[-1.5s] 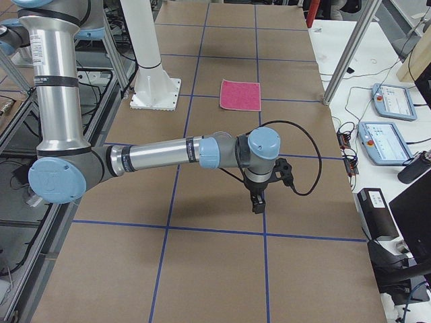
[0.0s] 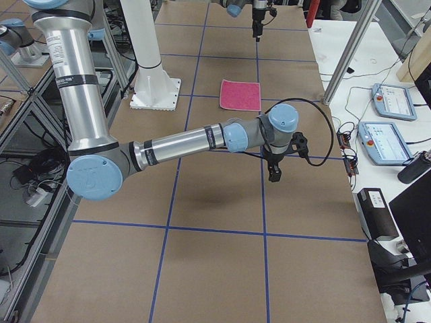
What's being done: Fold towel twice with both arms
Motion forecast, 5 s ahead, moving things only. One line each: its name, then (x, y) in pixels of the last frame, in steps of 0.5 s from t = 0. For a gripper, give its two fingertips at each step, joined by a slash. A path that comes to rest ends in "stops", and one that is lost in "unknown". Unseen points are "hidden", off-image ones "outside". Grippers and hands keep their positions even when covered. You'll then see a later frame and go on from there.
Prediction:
robot's left gripper: (253, 37)/(256, 41) (246, 54)/(250, 58) (238, 63)/(243, 67) (233, 68)/(238, 72) (228, 72)/(232, 76) (223, 76)/(227, 80) (222, 78)/(226, 82) stops
robot's right gripper: (265, 158)/(271, 179) (266, 136)/(267, 155) (257, 116)/(254, 133) (246, 102)/(242, 118) (235, 98)/(231, 113) (227, 98)/(224, 112) (224, 98)/(221, 112) (224, 98)/(220, 112) (223, 98)/(220, 112) (222, 98)/(219, 112) (219, 98)/(216, 112)

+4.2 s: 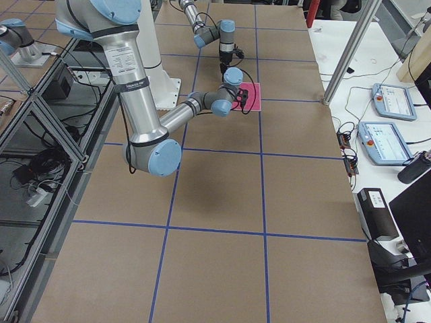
robot's right gripper: (223, 98)/(220, 112) (220, 98)/(217, 112) (219, 97)/(216, 111) (221, 96)/(219, 110) (223, 96)/(221, 109) (224, 97)/(222, 109) (224, 100)/(222, 108) (223, 101)/(221, 109) (222, 104)/(222, 105) (223, 103)/(223, 104) (228, 101)/(228, 101)

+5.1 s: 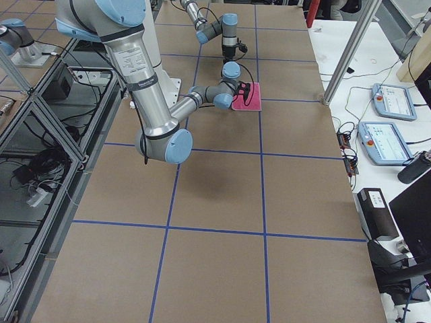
pink and grey towel: (244, 94) (246, 94) (247, 94) (249, 94) (250, 94) stops
robot's left gripper: (227, 77)/(227, 77) (233, 74)/(233, 74) (236, 73)/(236, 73) (240, 75)/(240, 75) (246, 74)/(246, 74) (248, 73)/(248, 73) (249, 74)/(249, 74) (250, 75)/(250, 75) stops
robot's right gripper: (229, 101)/(229, 101) (233, 99)/(233, 99) (239, 99)/(239, 99) (245, 99)/(245, 100) (247, 98)/(247, 98) (250, 98)/(250, 98) (253, 99)/(253, 99) (254, 98)/(254, 98) stops

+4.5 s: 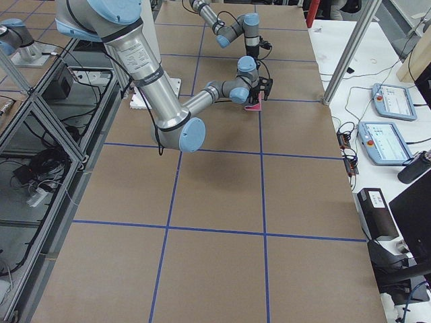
robot's left gripper: (253, 76)/(253, 76) (253, 76)/(253, 76) (253, 76)/(253, 76) (253, 76)/(253, 77) (253, 71)/(259, 74) (253, 70)/(258, 72) (254, 70)/(254, 70) stops
robot's right gripper: (257, 100)/(257, 100) (257, 99)/(257, 99) (255, 98)/(255, 98) (257, 96)/(256, 99) (260, 90)/(256, 102) (258, 91)/(255, 99) (253, 97)/(253, 97) (251, 103)/(251, 103) (255, 103)/(255, 103) (258, 103)/(258, 103) (267, 103)/(267, 103)

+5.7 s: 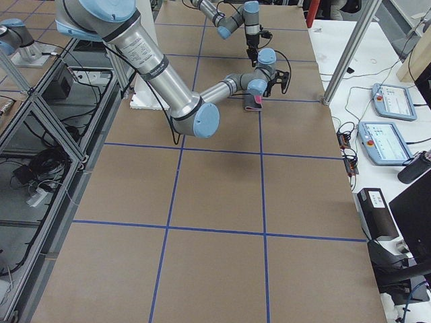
robot's left gripper: (253, 67)/(253, 67) (251, 71)/(251, 71) (250, 77)/(250, 77) (251, 80)/(251, 80) (253, 80)/(253, 80) (258, 81)/(258, 81) (263, 78)/(263, 78) (263, 71)/(268, 73) (258, 69)/(266, 72) (251, 74)/(260, 77) (243, 79)/(253, 81)
robot's right gripper: (269, 94)/(269, 94) (265, 90)/(265, 90) (265, 90)/(265, 90) (266, 90)/(266, 90) (266, 91)/(266, 91) (267, 91)/(267, 91) (267, 92)/(267, 92) (264, 93)/(263, 96) (262, 90)/(258, 103) (258, 92)/(255, 106) (257, 94)/(254, 108)

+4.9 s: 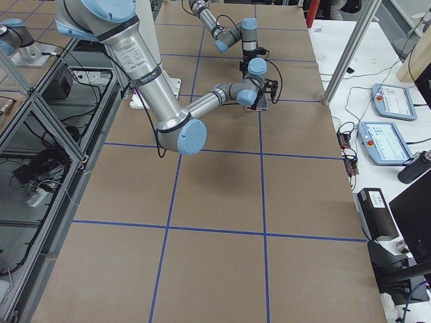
robot's left gripper: (244, 79)/(254, 81) (241, 78)/(251, 81) (239, 81)/(247, 83) (239, 82)/(246, 84) (242, 82)/(247, 83) (247, 81)/(248, 81) (252, 79)/(252, 79) (260, 81)/(260, 81) (264, 81)/(265, 81) (267, 83)/(267, 83) (268, 81)/(268, 81)

